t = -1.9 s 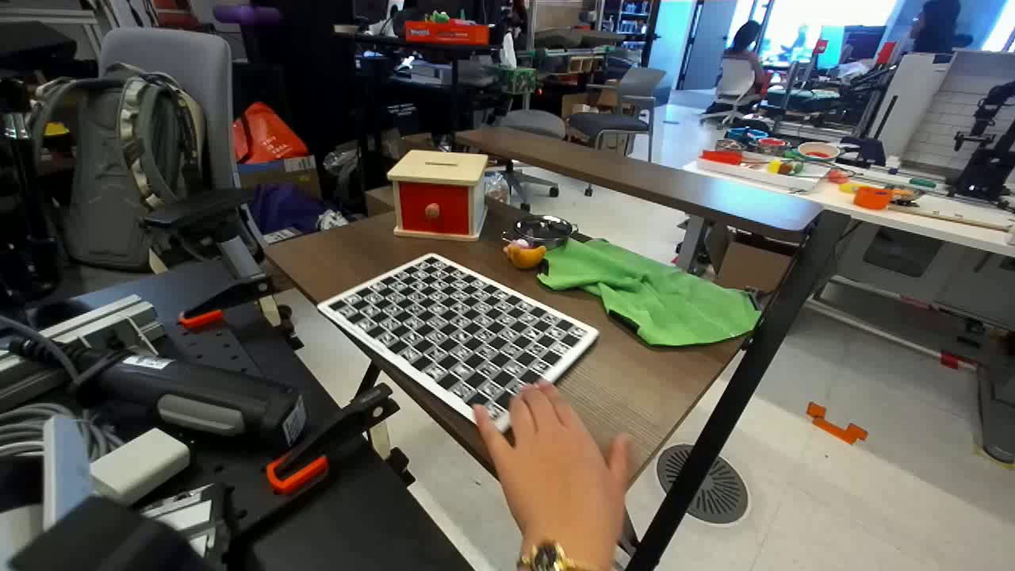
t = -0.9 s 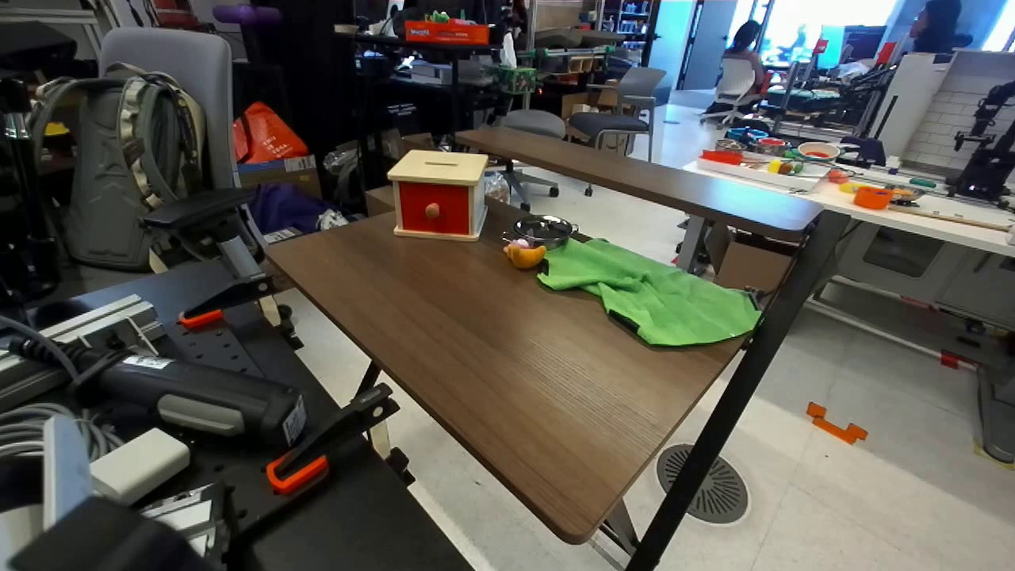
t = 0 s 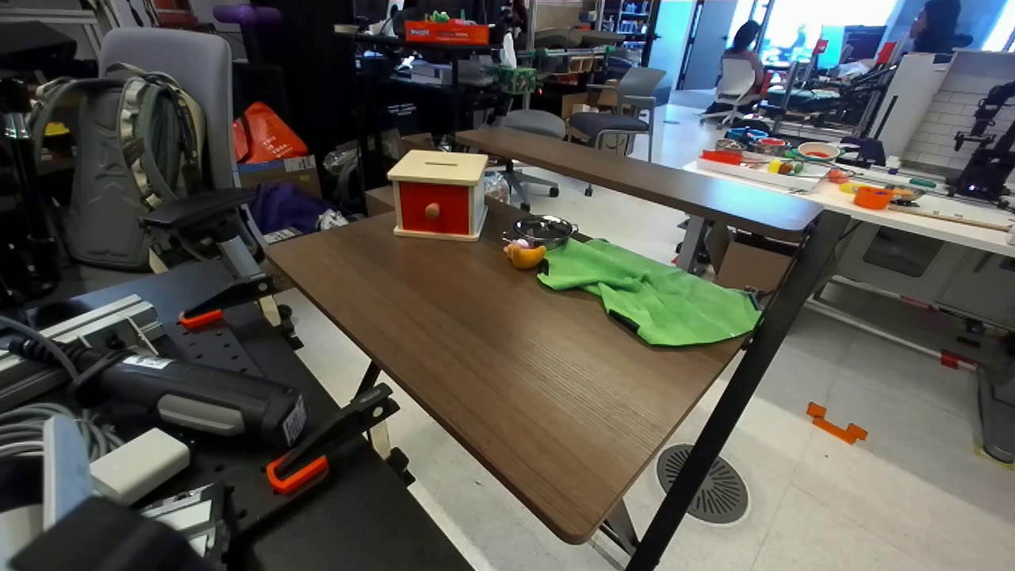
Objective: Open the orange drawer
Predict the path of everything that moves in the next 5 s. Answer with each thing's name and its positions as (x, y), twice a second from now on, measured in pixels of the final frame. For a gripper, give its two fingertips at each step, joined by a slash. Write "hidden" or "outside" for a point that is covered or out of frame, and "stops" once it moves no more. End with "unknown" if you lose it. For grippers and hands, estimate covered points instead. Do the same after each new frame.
black robot gripper: outside outside outside (409, 135)/(495, 160) (411, 134)/(497, 159) (412, 133)/(498, 159) (405, 140)/(489, 165) (381, 170)/(461, 184) (370, 187)/(441, 195) (374, 198)/(438, 206) (384, 202)/(444, 208)

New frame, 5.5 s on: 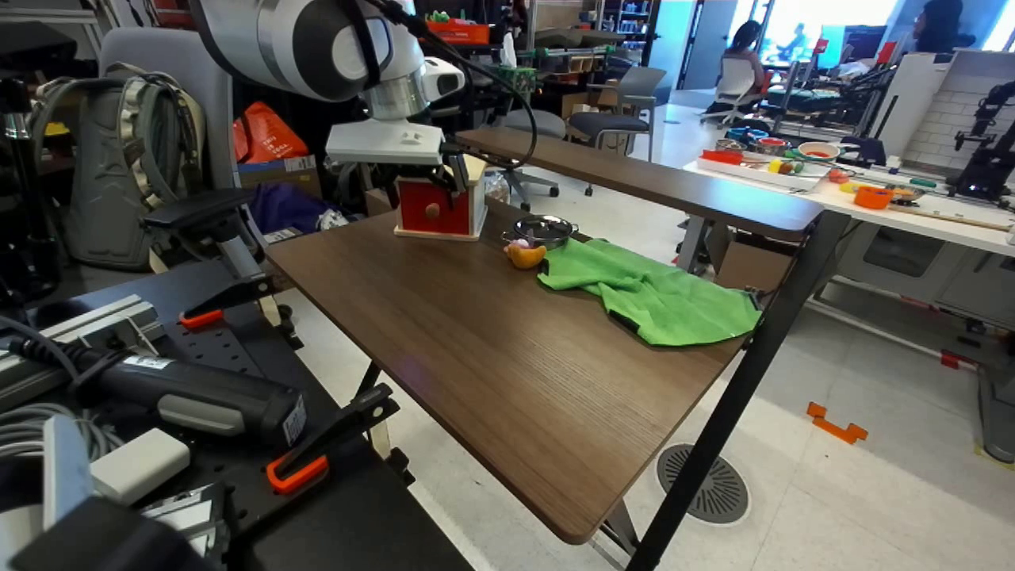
black robot gripper: (395, 206)/(452, 211) (402, 213)/(455, 217) (416, 214)/(446, 219) (418, 217)/(443, 221) (421, 220)/(440, 222) (423, 223)/(438, 224) (419, 229)/(435, 232) (416, 235)/(432, 238) (408, 243)/(435, 249) (392, 249)/(445, 262) (379, 227)/(441, 237)

